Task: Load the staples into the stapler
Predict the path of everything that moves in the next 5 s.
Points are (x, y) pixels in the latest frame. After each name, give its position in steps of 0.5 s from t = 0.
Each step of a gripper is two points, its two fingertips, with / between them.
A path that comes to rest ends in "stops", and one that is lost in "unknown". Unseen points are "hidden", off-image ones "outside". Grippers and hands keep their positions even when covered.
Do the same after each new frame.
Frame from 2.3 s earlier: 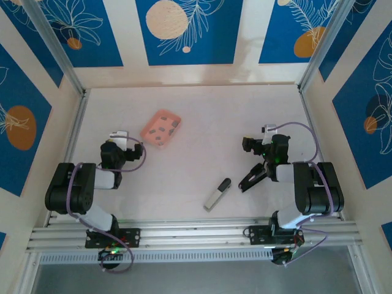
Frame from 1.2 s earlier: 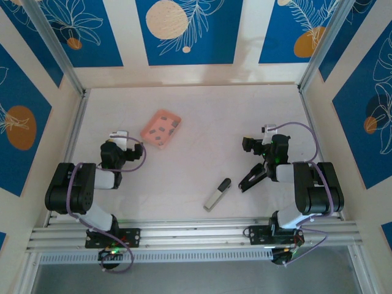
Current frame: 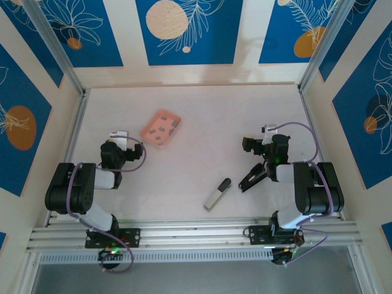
beige stapler with black tip: (217, 194) (217, 194) (217, 194) (217, 194) (217, 194) (217, 194) (217, 194) (217, 194) (217, 187) (210, 171) (195, 165)
robot's left gripper: (118, 140)/(138, 142) (118, 140)/(138, 142) (118, 140)/(138, 142) (117, 137)/(137, 139) (126, 126)/(143, 128) (149, 148)/(163, 151) (149, 156)/(164, 158) (149, 158)/(164, 160) (150, 159)/(165, 161) (166, 149)/(175, 154) (173, 151)/(177, 165)
robot's right gripper: (247, 137)/(266, 136) (247, 137)/(266, 136) (247, 137)/(266, 136) (248, 132)/(267, 132) (237, 132)/(257, 134) (223, 172)/(244, 181) (219, 184)/(238, 191) (216, 182)/(228, 187) (220, 182)/(225, 184) (209, 157)/(214, 156) (194, 164)/(195, 158)

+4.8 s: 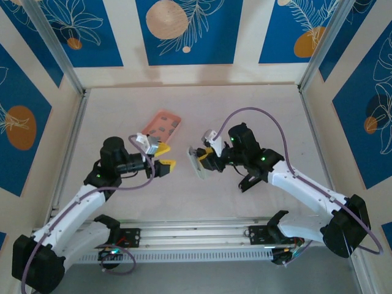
beige stapler with black tip: (199, 162) (189, 169) (186, 172) (187, 168) (191, 160) (188, 154) (186, 148) (191, 149) (197, 153) stops
robot's left gripper: (171, 149)/(176, 162) (178, 157)/(181, 171) (178, 161)/(180, 170) (176, 158)/(178, 165) (171, 161)/(174, 167) (172, 167)/(176, 172) (181, 165)/(186, 173) (187, 156)/(193, 168) (195, 152)/(198, 162) (198, 155)/(199, 163) (199, 156)/(200, 162)
robot's right gripper: (199, 159)/(201, 154) (188, 169)/(189, 162) (186, 171)/(187, 165) (188, 166)/(188, 160) (195, 152)/(196, 146) (190, 140)/(192, 134) (185, 128)/(187, 123) (191, 130)/(193, 125) (199, 134)/(200, 129) stops

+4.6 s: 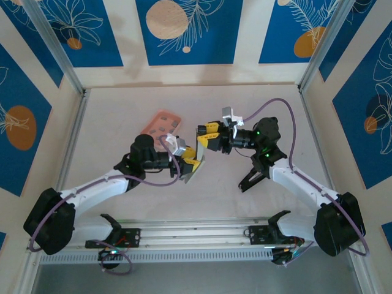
beige stapler with black tip: (197, 154) (197, 154) (192, 154) (182, 150) (182, 151) (185, 153) (190, 156) stops
robot's left gripper: (198, 155)/(200, 163) (199, 158)/(200, 161) (194, 156)/(196, 159) (181, 153)/(184, 154) (178, 153)/(182, 153) (185, 154)/(188, 154) (189, 157)/(193, 156) (186, 148)/(199, 147) (186, 158)/(197, 158) stops
robot's right gripper: (199, 137)/(199, 131) (198, 137)/(198, 131) (199, 135)/(202, 124) (215, 128)/(227, 132) (218, 142)/(231, 148) (220, 143)/(233, 150) (220, 143)/(233, 150) (225, 143)/(238, 150) (249, 164)/(266, 174) (252, 171)/(269, 180) (252, 170)/(266, 177)

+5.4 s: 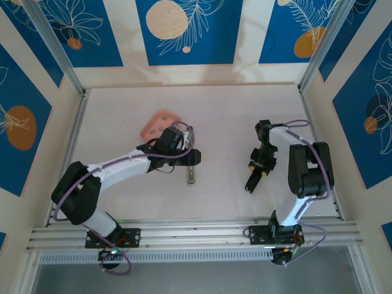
black stapler: (256, 176) (237, 167) (217, 160) (214, 157) (213, 154) (212, 153) (211, 153) (211, 154) (211, 154) (210, 156) (204, 164)
robot's left gripper: (189, 158)/(199, 158) (200, 155)/(207, 158) (209, 158)/(214, 162) (207, 161)/(212, 164) (209, 160)/(211, 162) (201, 155)/(203, 157) (204, 154)/(205, 158) (206, 156)/(207, 160) (206, 156)/(207, 161) (201, 149)/(204, 162) (194, 156)/(198, 171)
robot's right gripper: (255, 170)/(262, 173) (234, 152)/(240, 156) (215, 150)/(220, 153) (212, 148)/(217, 150) (211, 146)/(216, 149) (220, 136)/(230, 132) (226, 146)/(230, 134) (221, 153)/(219, 139) (220, 152)/(219, 144) (219, 150)/(219, 144) (206, 171)/(207, 164)

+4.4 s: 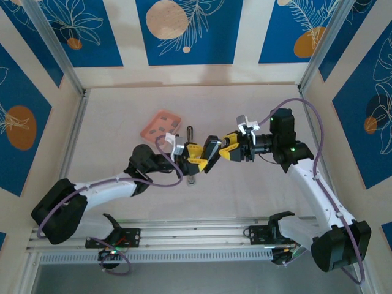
black stapler: (211, 154) (205, 162) (200, 170) (195, 173) (191, 173) (190, 173) (189, 173) (189, 173) (198, 169) (199, 156) (203, 146)
robot's left gripper: (205, 151)/(206, 161) (195, 154)/(199, 169) (196, 161)/(198, 173) (197, 163)/(198, 170) (188, 165)/(190, 171) (187, 166)/(189, 172) (188, 165)/(189, 172) (188, 165)/(190, 171) (189, 163)/(191, 169) (194, 144)/(197, 150) (201, 128)/(204, 135)
robot's right gripper: (220, 150)/(219, 144) (209, 164)/(210, 158) (204, 172)/(204, 165) (203, 173)/(204, 162) (201, 164)/(210, 161) (197, 164)/(205, 166) (195, 167)/(201, 169) (195, 166)/(198, 167) (214, 166)/(215, 166) (226, 164)/(228, 166) (225, 163)/(230, 167)

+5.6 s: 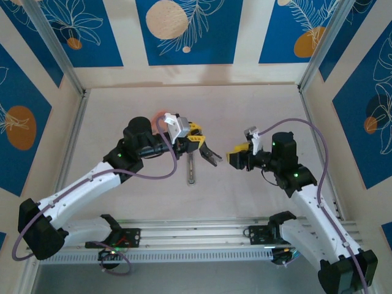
black stapler: (203, 148) (206, 153) (208, 156) (209, 155) (214, 158) (221, 160) (210, 155) (207, 157) stops
robot's left gripper: (201, 129)/(204, 136) (204, 137)/(206, 144) (205, 137)/(207, 144) (206, 137)/(207, 144) (191, 123)/(202, 139) (161, 140)/(179, 146) (158, 146)/(176, 150) (156, 146)/(174, 149) (155, 149)/(174, 151) (155, 147)/(172, 147) (156, 132)/(170, 134)
robot's right gripper: (227, 154)/(234, 148) (215, 159)/(215, 144) (210, 163)/(209, 152) (210, 162)/(209, 156) (213, 162)/(213, 159) (219, 160)/(222, 160) (209, 151)/(212, 152) (203, 154)/(211, 155) (204, 156)/(210, 157) (203, 155)/(210, 156) (208, 150)/(218, 151)

